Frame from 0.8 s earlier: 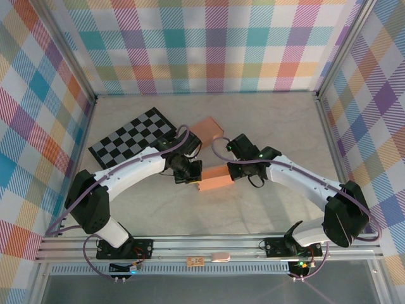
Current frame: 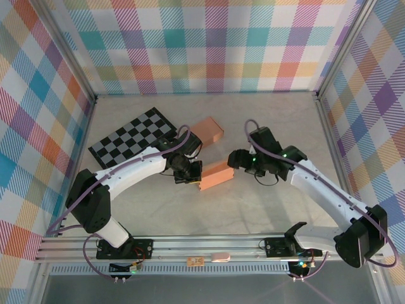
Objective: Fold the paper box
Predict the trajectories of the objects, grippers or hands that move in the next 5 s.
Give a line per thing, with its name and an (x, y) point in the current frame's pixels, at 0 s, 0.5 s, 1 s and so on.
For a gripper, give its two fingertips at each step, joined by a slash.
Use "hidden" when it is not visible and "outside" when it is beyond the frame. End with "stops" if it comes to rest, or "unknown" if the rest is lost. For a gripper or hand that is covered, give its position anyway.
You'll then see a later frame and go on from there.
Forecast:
robot's left gripper: (198, 181)/(198, 181) (198, 181)/(198, 181) (198, 181)/(199, 181) (194, 176)/(203, 172) (193, 172)/(200, 167) (193, 177)/(198, 174) stops
robot's right gripper: (231, 162)/(245, 167) (229, 154)/(237, 168) (231, 164)/(236, 173) (231, 165)/(235, 173) (231, 165)/(235, 173) (231, 166)/(235, 173) (233, 162)/(239, 170) (233, 164)/(238, 171) (233, 165)/(237, 171) (230, 165)/(240, 177) (215, 158)/(223, 175)

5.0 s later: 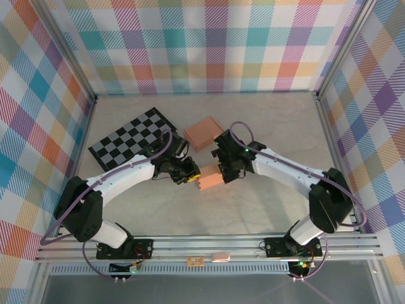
salmon-pink paper box: (215, 175) (215, 175) (216, 175) (247, 161) (250, 155) (247, 155) stops
robot's left gripper: (196, 177)/(198, 175) (195, 177)/(198, 175) (190, 174)/(196, 171) (179, 158)/(185, 154) (172, 154)/(178, 152) (171, 155)/(177, 153) (172, 155)/(178, 153) (163, 152)/(179, 143) (162, 154)/(180, 147) (155, 160)/(175, 154) (134, 159)/(158, 153)
robot's right gripper: (216, 158)/(223, 175) (214, 168)/(219, 181) (216, 170)/(220, 179) (249, 148)/(251, 158) (255, 150)/(256, 159) (245, 153)/(248, 168) (252, 153)/(260, 174) (280, 146)/(303, 156) (274, 165)/(297, 168) (271, 149)/(292, 150) (272, 144)/(293, 146)

